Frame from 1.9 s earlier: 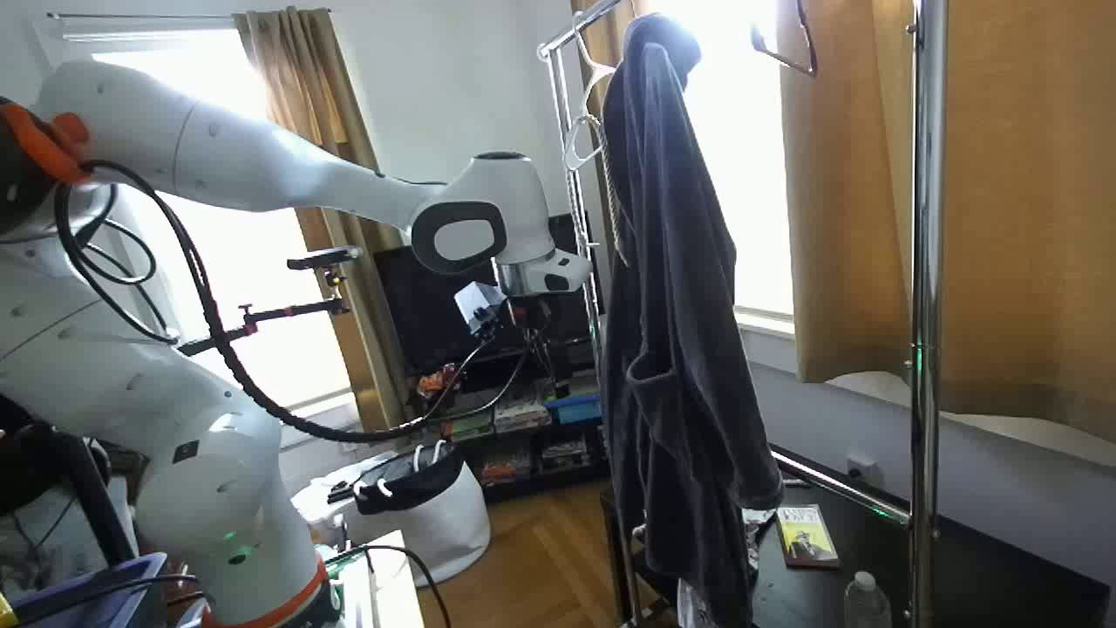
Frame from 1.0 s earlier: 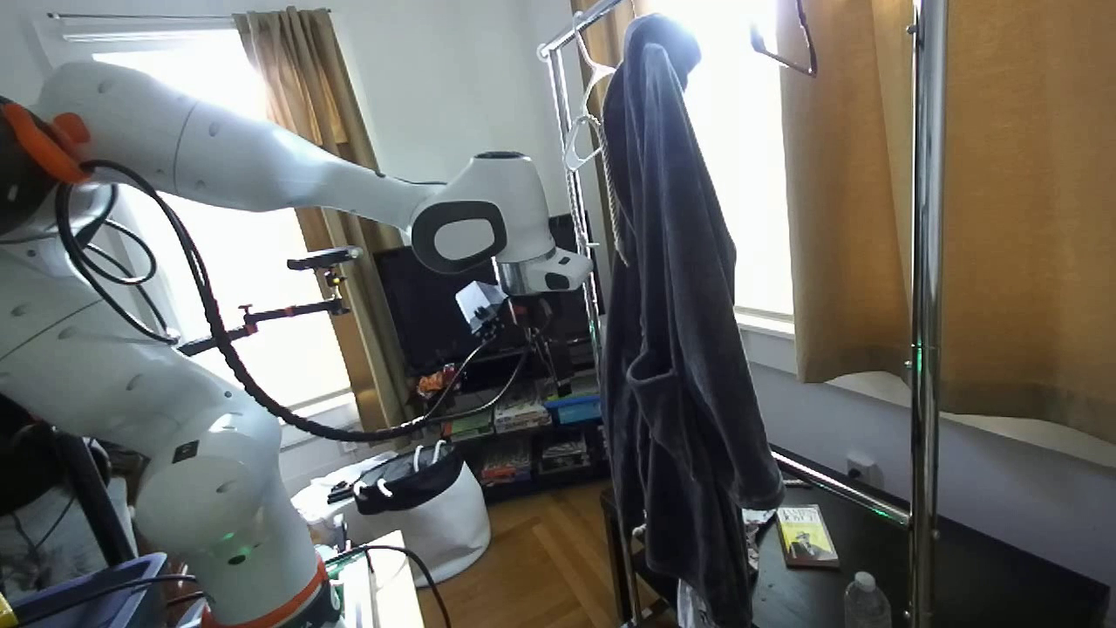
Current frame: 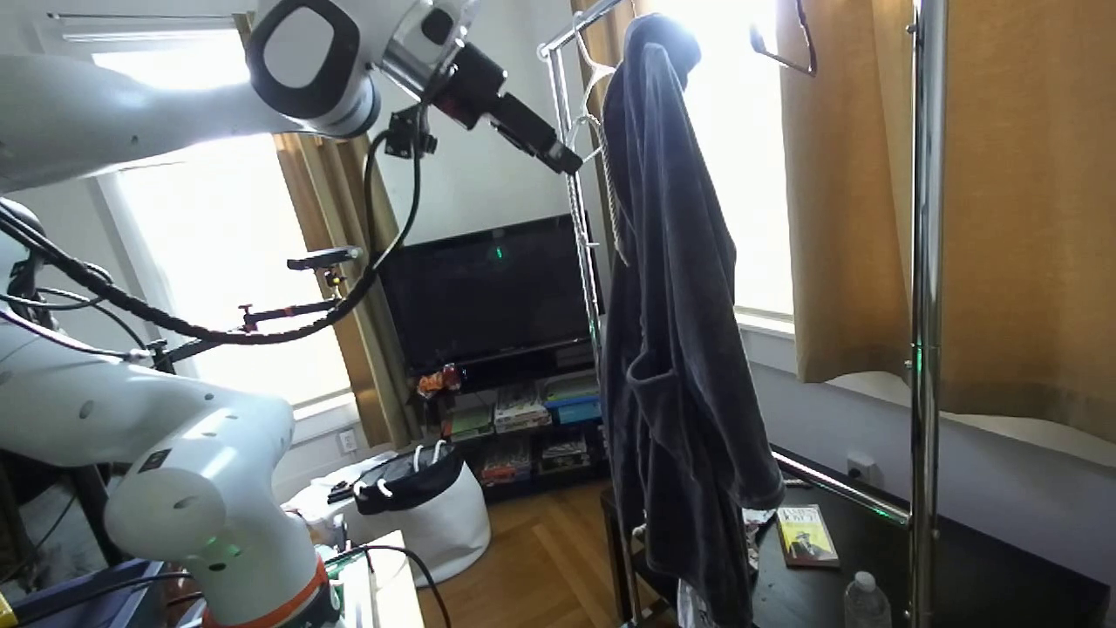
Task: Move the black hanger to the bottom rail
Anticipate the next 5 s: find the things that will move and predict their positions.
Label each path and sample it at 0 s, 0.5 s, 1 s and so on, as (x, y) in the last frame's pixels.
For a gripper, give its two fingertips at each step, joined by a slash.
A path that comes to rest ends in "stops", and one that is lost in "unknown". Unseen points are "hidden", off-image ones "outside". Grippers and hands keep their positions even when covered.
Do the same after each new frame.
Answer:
gripper: (579, 169)/(566, 169) (579, 130)/(566, 134) outside/(574, 9) outside/(644, 7) outside outside outside/(717, 16) outside/(736, 11) (767, 1)/(761, 5) outside outside

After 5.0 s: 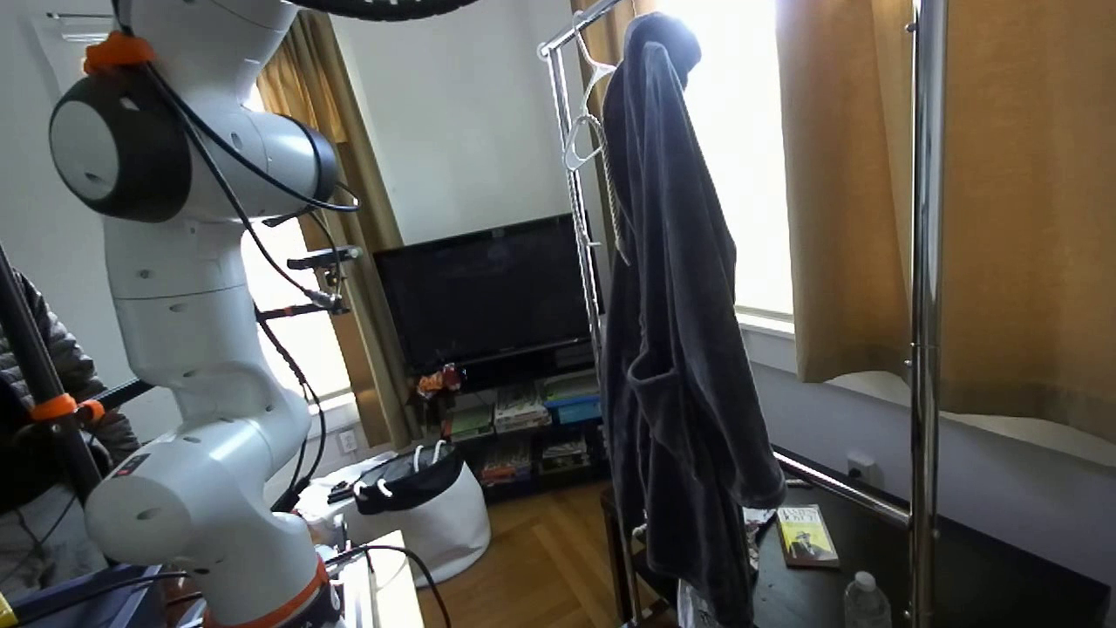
black hanger: hidden (753, 19) (691, 101) (616, 209) (570, 303) (612, 364) (678, 449) (699, 515) (718, 520) (749, 524) (778, 526)
gripper: outside outside (622, 45)/(616, 50) (579, 121)/(575, 123) (524, 301)/(521, 298) (553, 304)/(551, 302) (673, 413)/(667, 410) (683, 475)/(676, 471) (690, 459)/(684, 457) (748, 475)/(743, 472) (761, 480)/(756, 476)

